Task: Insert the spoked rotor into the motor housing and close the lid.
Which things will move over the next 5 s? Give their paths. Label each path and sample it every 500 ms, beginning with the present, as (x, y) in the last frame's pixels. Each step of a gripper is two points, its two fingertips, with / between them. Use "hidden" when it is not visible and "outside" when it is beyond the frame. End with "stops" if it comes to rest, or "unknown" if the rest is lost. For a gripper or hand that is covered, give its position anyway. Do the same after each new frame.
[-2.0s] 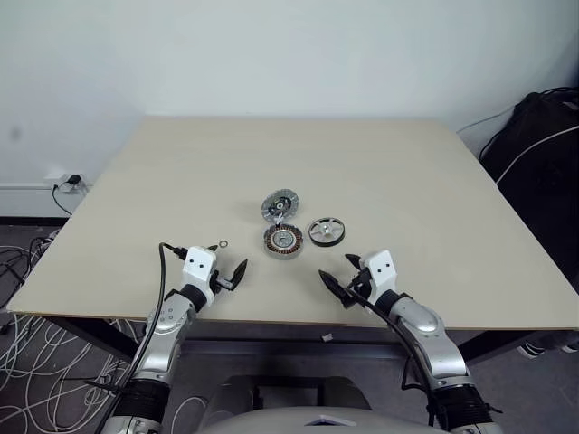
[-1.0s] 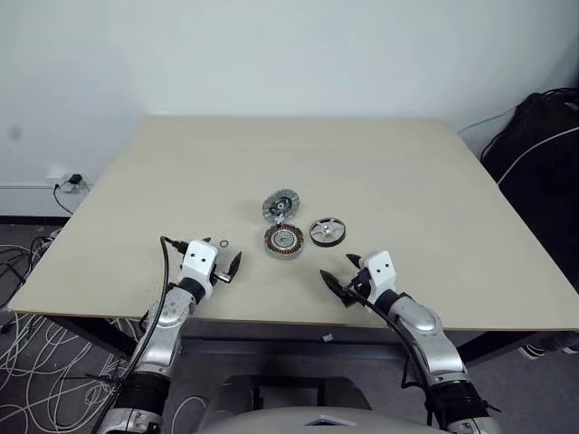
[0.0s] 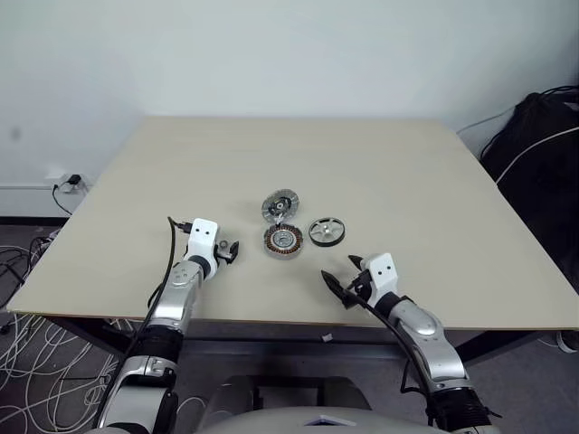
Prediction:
small metal ring: (223, 243) (223, 243) (223, 243) (223, 243) (220, 241) (245, 230) (274, 233) (286, 236) stops
left gripper: (209, 238)/(238, 241) (209, 240)/(235, 245) (212, 240)/(236, 242) (218, 241)/(227, 241) (215, 239)/(223, 241) (240, 227)/(247, 231) (271, 230)/(277, 234) (282, 233)/(289, 237) (284, 235)/(290, 239) (282, 235)/(290, 240) (286, 228)/(295, 233)

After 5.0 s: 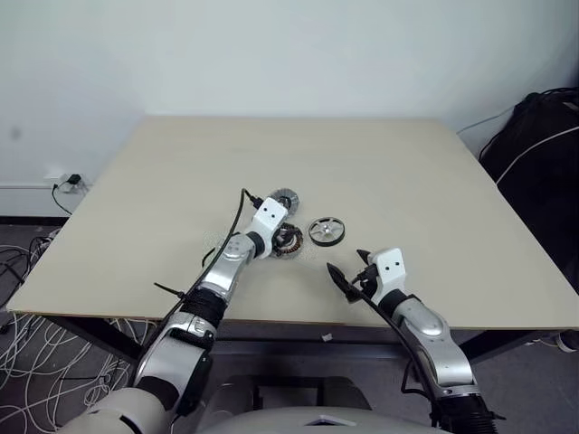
left gripper: (287, 228)/(295, 232) (286, 229)/(291, 231) (284, 234)/(288, 236) (286, 235)/(289, 238) (287, 236)/(290, 239) (290, 225)/(294, 228) (295, 208)/(299, 211) (288, 219)/(293, 222) (282, 235)/(287, 238) (284, 235)/(289, 237) (282, 217)/(287, 220)

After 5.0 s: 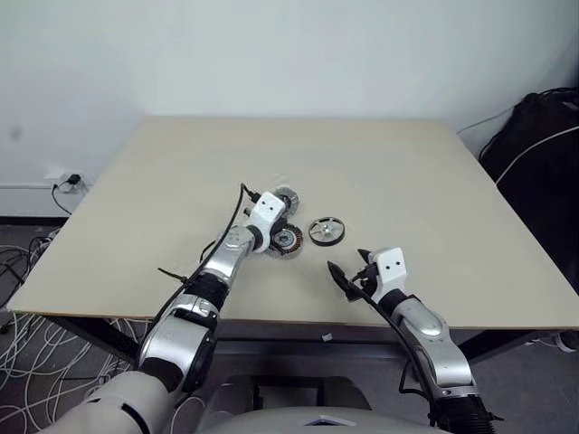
spoked rotor: (327, 231) (327, 231) (327, 231) (327, 231) (326, 231) (322, 231) (320, 228) (308, 231) (292, 235) (279, 237) (276, 235)
left gripper: (282, 217)/(287, 220) (252, 233)/(256, 235) (226, 235)/(231, 237) (226, 232)/(231, 233) stops
right gripper: (327, 260)/(357, 249) (328, 259)/(358, 248) (325, 241)/(352, 235) (324, 236)/(338, 231) (322, 231)/(327, 227) (326, 223)/(330, 219) (330, 232)/(334, 228) (319, 235)/(322, 231) (305, 239)/(308, 235) (292, 241)/(296, 237) (289, 238)/(292, 234)

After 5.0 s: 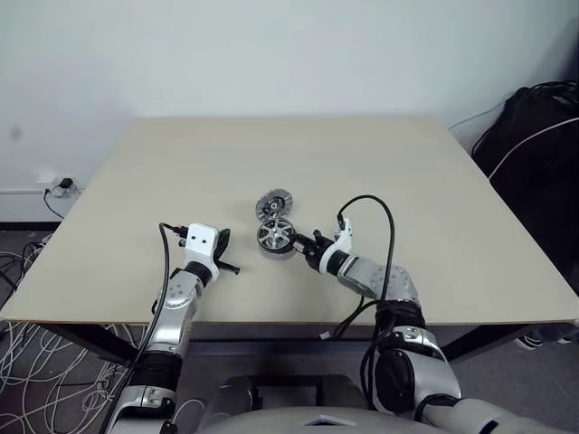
right gripper: (289, 238)/(292, 234) (286, 236)/(285, 228) (303, 231)/(297, 218) (291, 233)/(286, 219) (272, 236)/(269, 221) (266, 237)/(263, 221) (271, 233)/(267, 218) (283, 228)/(273, 212) (277, 255)/(272, 233) (269, 250)/(265, 230) (277, 247)/(270, 228)

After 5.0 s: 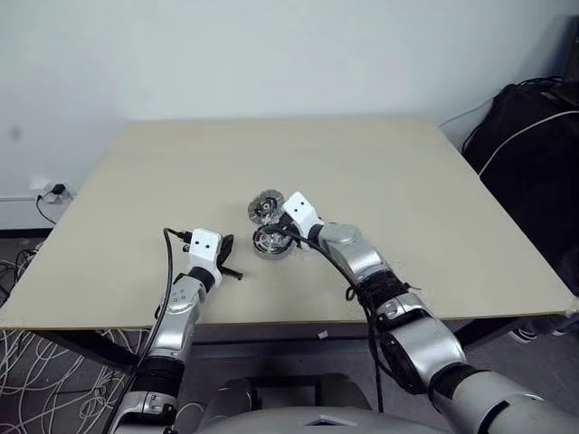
spoked rotor: (271, 240) (272, 240) (272, 240) (272, 240) (272, 240) (272, 239) (278, 238) (294, 236) (314, 241) (312, 246) (310, 251)
motor housing with copper coils: (271, 242) (272, 242) (272, 242) (272, 242) (272, 242) (272, 242) (278, 242) (294, 240) (314, 247) (312, 251) (309, 255)
round finned motor lid: (267, 206) (267, 206) (267, 206) (267, 206) (267, 207) (267, 209) (280, 210) (307, 207) (336, 211) hidden hidden
right gripper: (277, 247)/(270, 228) (276, 262)/(280, 238) (281, 260)/(284, 235) (284, 258)/(287, 231) (277, 255)/(280, 228) (273, 253)/(277, 227) (278, 251)/(283, 226) (289, 249)/(299, 224) (307, 254)/(320, 231) (302, 254)/(321, 240) (298, 255)/(321, 250)

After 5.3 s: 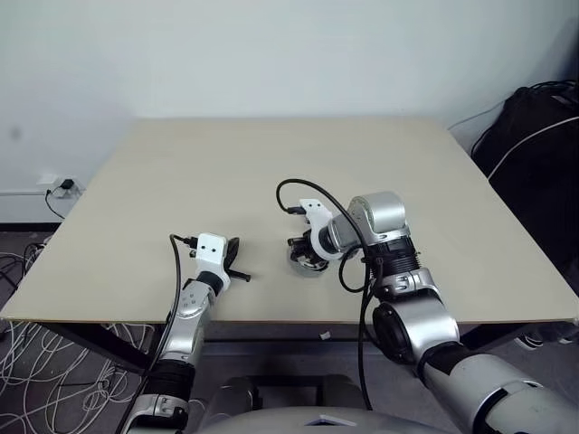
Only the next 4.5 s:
round finned motor lid: hidden hidden hidden (318, 232) (326, 233) (330, 234) (334, 234) (343, 237) stops
right gripper: (295, 255)/(321, 256) (295, 257)/(315, 251) (299, 264)/(310, 248) (302, 270)/(306, 245) (308, 277)/(310, 249) (312, 280)/(313, 250) (313, 277)/(316, 248) (317, 274)/(320, 247) (311, 272)/(316, 246) (305, 269)/(313, 245)

